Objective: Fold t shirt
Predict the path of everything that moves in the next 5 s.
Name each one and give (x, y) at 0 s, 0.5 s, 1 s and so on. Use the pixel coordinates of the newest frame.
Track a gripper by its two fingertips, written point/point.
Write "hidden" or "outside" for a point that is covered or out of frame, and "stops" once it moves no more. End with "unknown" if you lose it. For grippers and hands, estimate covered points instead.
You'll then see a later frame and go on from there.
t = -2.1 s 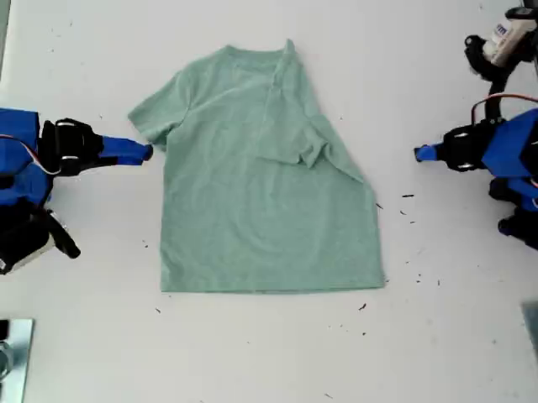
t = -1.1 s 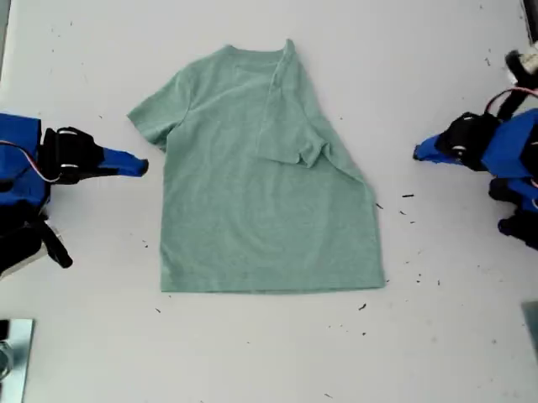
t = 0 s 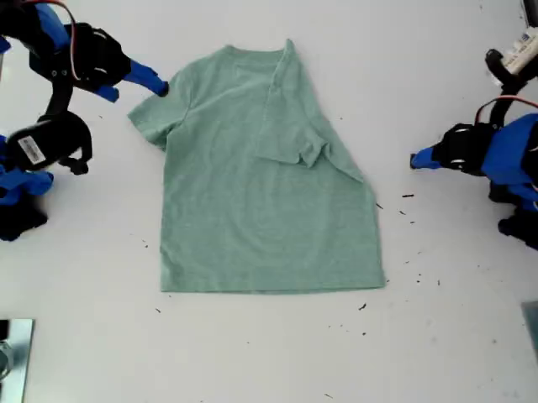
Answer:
green t-shirt: (257, 181) (257, 181) (257, 181) (257, 181) (259, 183) (265, 187) stops
robot's left gripper: (132, 90)/(164, 88) (137, 112)/(168, 104) (132, 122)/(158, 113) (143, 120)/(143, 119) (159, 87)/(159, 87) (242, 114)/(243, 114) (266, 139)/(287, 146) (181, 134)/(181, 134) (147, 158)/(148, 158) stops
robot's right gripper: (418, 161)/(416, 160) (416, 165)/(414, 165) (415, 167)/(413, 166) (415, 168)/(413, 168) (415, 168)/(413, 168) (415, 168)/(413, 168) (415, 168)/(413, 168) (415, 168)/(413, 168) (420, 174)/(408, 172) (419, 220)/(371, 225) (403, 245)/(361, 247)

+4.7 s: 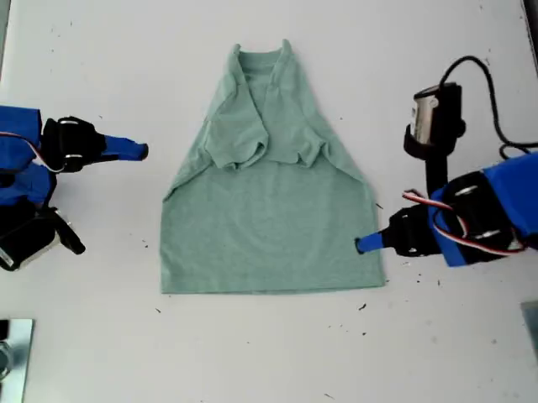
green t-shirt: (266, 190) (266, 190) (284, 200) (291, 205) (274, 212) (269, 213) stops
robot's left gripper: (147, 158)/(147, 158) (147, 160)/(147, 160) (147, 160)/(147, 160) (147, 160)/(147, 159) (147, 160)/(147, 159) (147, 159)/(147, 159) (147, 160)/(147, 160) (130, 188)/(131, 188) (157, 230)/(159, 231) (143, 256)/(175, 266) (170, 265)/(198, 271)
robot's right gripper: (417, 237)/(371, 240) (391, 250)/(365, 251) (391, 252)/(390, 252) (369, 247)/(367, 248) (332, 277)/(310, 287) (352, 250)/(321, 264) (428, 185)/(418, 186) (425, 183)/(422, 183) stops

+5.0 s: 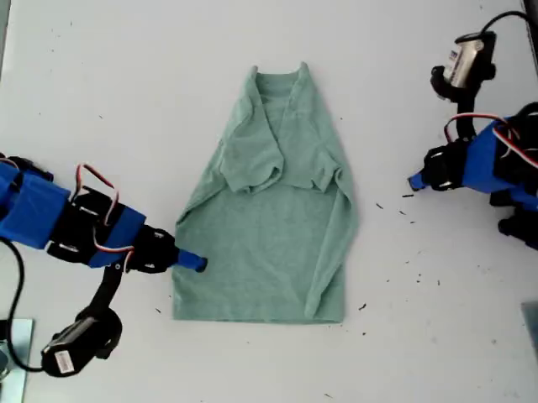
robot's left gripper: (170, 265)/(198, 271) (176, 266)/(177, 266) (181, 261)/(181, 261) (250, 286)/(264, 293) (197, 222)/(207, 224) (136, 217)/(136, 217) (144, 227)/(146, 227) (185, 285)/(212, 298) (208, 299)/(234, 313) (219, 302)/(236, 312) (235, 308)/(236, 308)
robot's right gripper: (426, 183)/(423, 184) (424, 183)/(421, 183) (424, 183)/(421, 183) (424, 183)/(421, 183) (423, 183)/(420, 183) (424, 183)/(420, 183) (416, 191)/(403, 194) (357, 246)/(312, 272) (359, 268)/(317, 291) (341, 289)/(318, 301) (331, 299)/(326, 301)

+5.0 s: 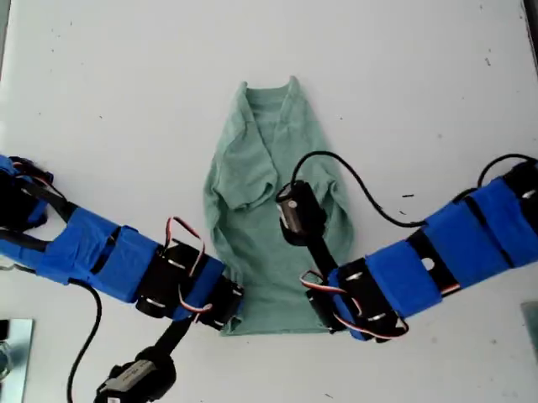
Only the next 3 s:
green t-shirt: (276, 217) (273, 194) (270, 143) (268, 126) stops
robot's left gripper: (235, 308)/(236, 308) (236, 300)/(237, 301) (258, 138)/(259, 139) outside (155, 66)/(164, 60) (148, 168)/(150, 167) (148, 170)/(150, 170)
robot's right gripper: (331, 299)/(326, 301) (323, 269)/(319, 272) (315, 128)/(310, 130) outside (403, 99)/(387, 96) (413, 162)/(406, 161) (414, 160)/(407, 162)

